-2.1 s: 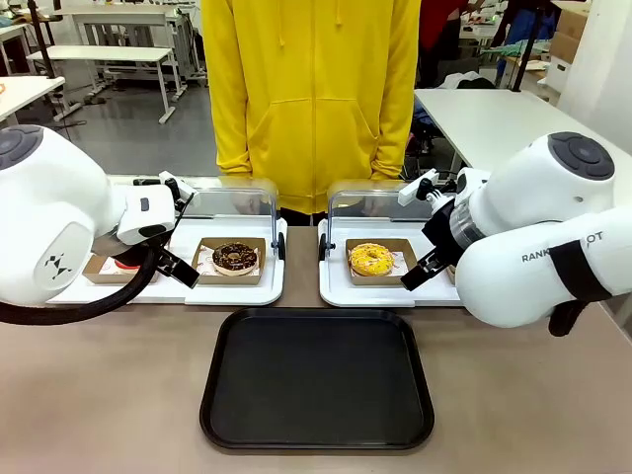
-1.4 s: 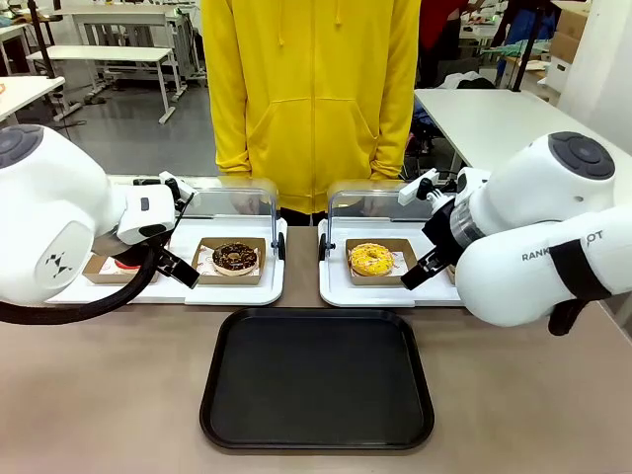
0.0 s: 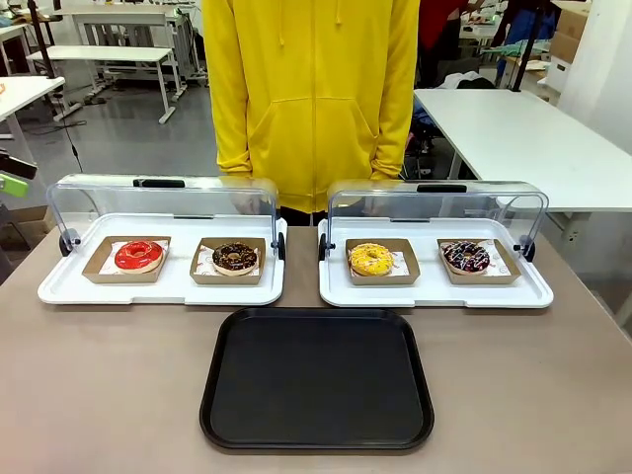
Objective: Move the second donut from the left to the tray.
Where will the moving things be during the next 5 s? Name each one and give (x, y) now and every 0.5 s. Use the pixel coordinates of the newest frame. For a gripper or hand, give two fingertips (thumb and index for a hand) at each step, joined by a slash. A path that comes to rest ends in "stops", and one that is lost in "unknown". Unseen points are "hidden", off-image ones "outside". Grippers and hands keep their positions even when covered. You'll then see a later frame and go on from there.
left gripper: (27, 190)/(36, 172) (34, 186)/(44, 169) (37, 187)/(46, 171) stops

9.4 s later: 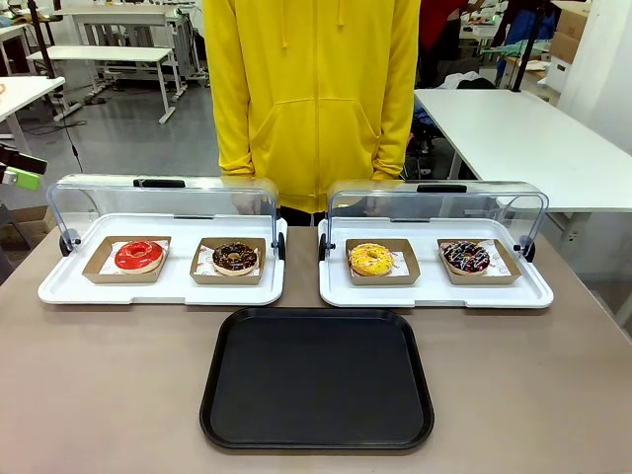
hand on the left: (256, 210)/(249, 221) (257, 210)/(250, 221) (257, 210)/(250, 221) (257, 210)/(250, 221) (257, 210)/(250, 221) (257, 210)/(250, 221) (253, 200)/(248, 212) (244, 175)/(244, 190) (235, 149)/(240, 168) (225, 148)/(229, 177) (228, 155)/(228, 185)
hand on the right: (369, 211)/(375, 222) (369, 211)/(375, 222) (369, 211)/(375, 222) (369, 211)/(375, 222) (369, 211)/(375, 222) (369, 211)/(375, 222) (369, 211)/(375, 222) (369, 211)/(375, 222) (368, 211)/(374, 222) (366, 211)/(372, 222) (357, 207)/(362, 220)

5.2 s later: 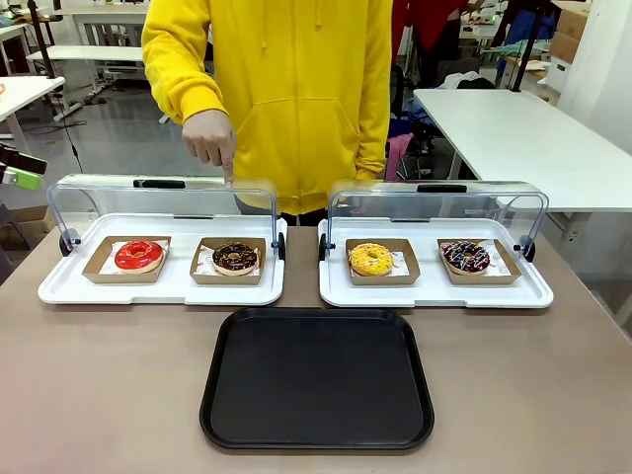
left gripper: (38, 183)/(46, 168) (38, 183)/(46, 168) (45, 183)/(53, 167) (92, 196)/(101, 173) (155, 229)/(165, 198) (183, 269)/(189, 234) (192, 288)/(197, 253) (194, 287)/(200, 252) (196, 288)/(201, 254) (197, 291)/(203, 259) (199, 293)/(205, 267)
hand on the right: (353, 205)/(357, 218) (344, 203)/(349, 216) (343, 201)/(348, 215) (365, 206)/(370, 219) (379, 210)/(384, 222) stops

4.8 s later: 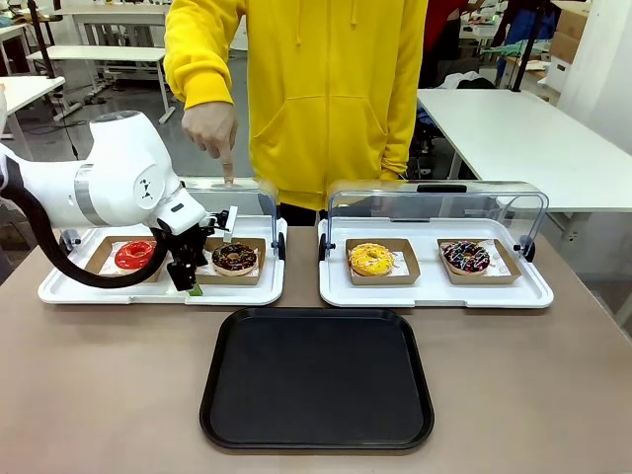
chocolate sprinkle donut in cardboard box: (230, 261) (230, 261) (230, 261) (230, 260) (230, 259) (229, 240) (222, 237) (251, 264) (286, 302) (313, 344) (322, 359)
left gripper: (197, 294)/(203, 264) (202, 292)/(206, 272) (207, 286)/(208, 279) (207, 284)/(208, 278) (207, 282)/(208, 277) (206, 264)/(206, 259) (196, 265)/(196, 259) (226, 297)/(226, 291) (260, 338)/(260, 332) (285, 378)/(285, 372) (294, 394)/(294, 387)
hand on the left: (230, 149)/(229, 185) (230, 149)/(229, 185) (230, 149)/(229, 185) (247, 179)/(243, 203) (264, 209)/(257, 221) stops

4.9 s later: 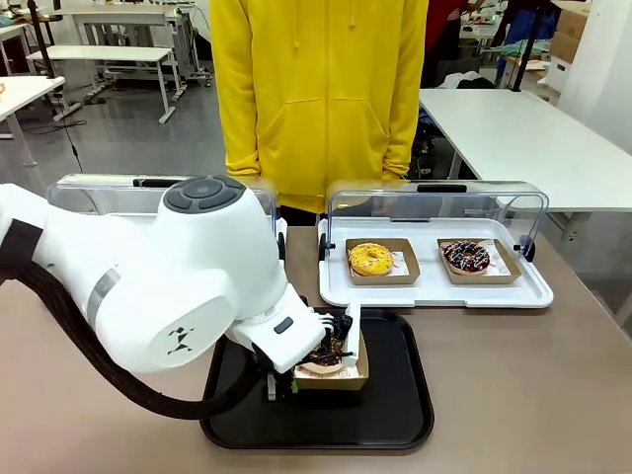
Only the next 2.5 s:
left gripper: (294, 391)/(294, 385) (294, 404)/(294, 397) (295, 405)/(295, 381) (283, 392)/(285, 357) (276, 389)/(279, 350) (276, 391)/(279, 352)

